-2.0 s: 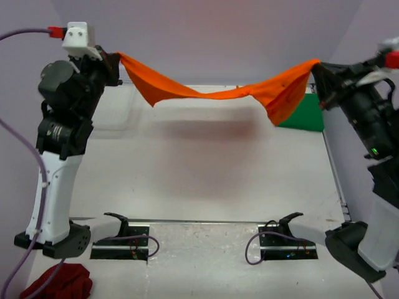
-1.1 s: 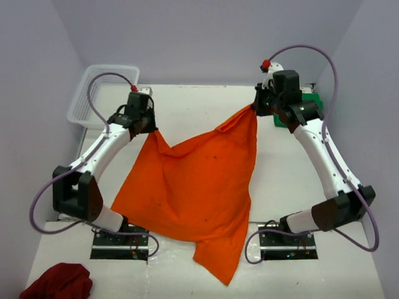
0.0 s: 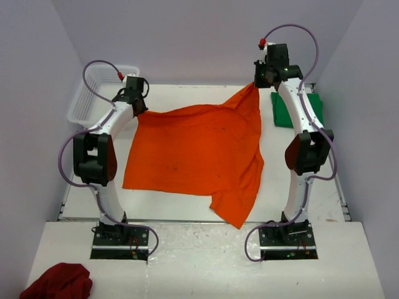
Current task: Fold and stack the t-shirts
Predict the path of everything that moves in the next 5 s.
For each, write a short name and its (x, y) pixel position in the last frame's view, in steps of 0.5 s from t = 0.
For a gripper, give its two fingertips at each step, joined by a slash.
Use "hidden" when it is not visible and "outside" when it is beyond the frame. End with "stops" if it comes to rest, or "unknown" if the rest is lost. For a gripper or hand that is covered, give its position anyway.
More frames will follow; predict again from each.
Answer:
orange t-shirt: (199, 154) (198, 162) (198, 164) (198, 166) stops
robot's left gripper: (138, 111)/(138, 111) (139, 114)/(139, 114) (139, 122)/(139, 122) (136, 129)/(136, 129) (135, 133)/(135, 133) (136, 131)/(136, 131) (138, 123)/(138, 123) (137, 138)/(137, 138) (135, 143)/(135, 143) (134, 142)/(135, 142) (130, 141)/(140, 139)
robot's right gripper: (255, 85)/(255, 85) (245, 116)/(245, 116) (246, 138)/(246, 138) (253, 144)/(253, 144) (256, 148)/(256, 148) (257, 148)/(257, 148) (257, 148)/(257, 148) (257, 148)/(257, 148) (255, 149)/(255, 149) (254, 150)/(254, 150) (244, 162)/(260, 164)

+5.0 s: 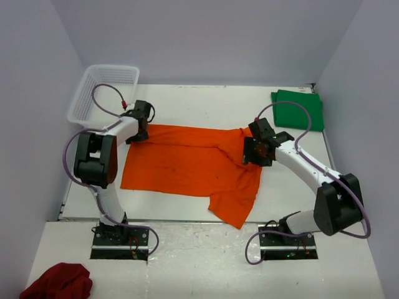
robot's left gripper: (130, 142)/(139, 140) (159, 119)/(163, 118) (150, 128)/(150, 128) (150, 127)/(150, 127) (147, 127)/(147, 127) (140, 126)/(140, 126) (140, 126)/(140, 126) (140, 126)/(140, 126) (153, 123)/(154, 123) (193, 137)/(197, 137) (213, 150)/(218, 151)
robot's right gripper: (245, 163)/(259, 165) (241, 127)/(253, 129) (251, 126)/(262, 129) (254, 134)/(263, 137) (258, 135)/(258, 135) (259, 136)/(259, 136) (268, 138)/(268, 138) (262, 134)/(271, 138) (249, 147)/(260, 150) (249, 155)/(259, 158) (245, 153)/(252, 155)

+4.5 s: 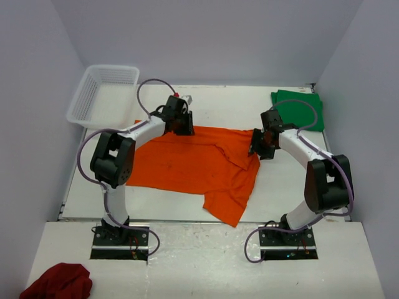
robot's left gripper: (191, 134)/(194, 134) (212, 150)/(217, 151) (217, 153)/(221, 154) (221, 151)/(225, 151) (224, 151)/(226, 152) (223, 154)/(224, 154) (220, 154)/(220, 154) (211, 162)/(212, 162) (221, 159)/(224, 160) (221, 157)/(231, 159) (224, 156)/(231, 157)
robot's right gripper: (249, 155)/(260, 158) (245, 153)/(252, 154) (245, 152)/(252, 154) (245, 152)/(252, 154) (245, 152)/(252, 154) (247, 152)/(247, 152) (242, 159)/(242, 159) stops

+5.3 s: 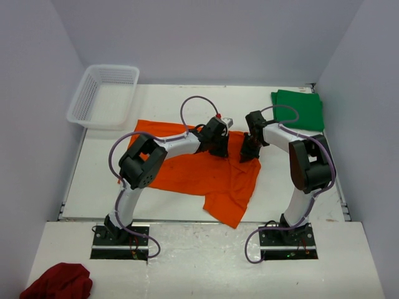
orange t-shirt: (194, 166) (193, 167) (193, 167) (194, 166) (194, 166) (194, 166) (196, 165) (202, 161) stops
robot's left gripper: (226, 157)/(227, 157) (216, 161)/(219, 162) (216, 161)/(219, 162) (222, 143)/(228, 145) (227, 144)/(231, 146) (240, 146)/(244, 148) (248, 143)/(252, 145) (249, 132)/(255, 137) (240, 105)/(253, 114) (210, 144)/(220, 148) (218, 142)/(227, 146)
robot's right gripper: (241, 162)/(241, 162) (240, 162)/(240, 162) (241, 161)/(241, 161) (245, 130)/(245, 130) (250, 136)/(250, 136) (251, 143)/(251, 143) (255, 140)/(255, 140) (254, 141)/(254, 141) (254, 140)/(254, 140) (256, 140)/(256, 140) (256, 144)/(256, 144)

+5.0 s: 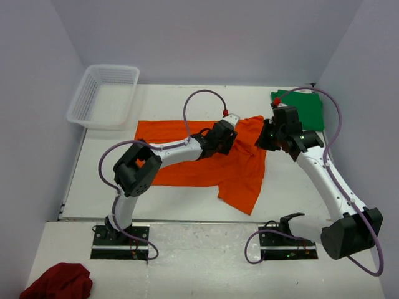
robot's left gripper: (219, 142)/(228, 147) (226, 142)/(234, 147) (228, 146)/(234, 150) (227, 143)/(232, 146) (228, 144)/(229, 144) (226, 146)/(226, 146) (224, 146)/(224, 146) (218, 152)/(218, 152) (213, 143)/(225, 150) (210, 131)/(210, 131) (227, 131)/(227, 131)
robot's right gripper: (256, 144)/(256, 144) (256, 143)/(256, 143) (256, 143)/(256, 143) (256, 144)/(256, 144) (256, 144)/(256, 144) (254, 145)/(254, 145) (254, 147)/(254, 147) (253, 148)/(253, 148) (243, 145)/(243, 145) (239, 133)/(239, 133) (241, 133)/(241, 133)

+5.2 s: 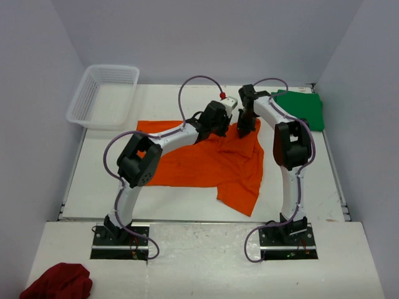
robot's left gripper: (227, 130)/(227, 130) (213, 131)/(213, 131) (210, 129)/(210, 129) (205, 123)/(212, 125) (203, 112)/(217, 116) (202, 120)/(216, 123) (201, 117)/(216, 120) (199, 116)/(213, 120) (195, 118)/(210, 122) (191, 126)/(206, 130) (212, 151)/(225, 157)
robot's right gripper: (241, 137)/(241, 137) (244, 140)/(244, 140) (248, 139)/(248, 139) (251, 133)/(258, 135) (247, 180)/(256, 182) (241, 198)/(251, 201) (243, 204)/(252, 206) (245, 208)/(248, 209) (244, 209)/(249, 210) (242, 206)/(246, 206) (249, 190)/(260, 194)

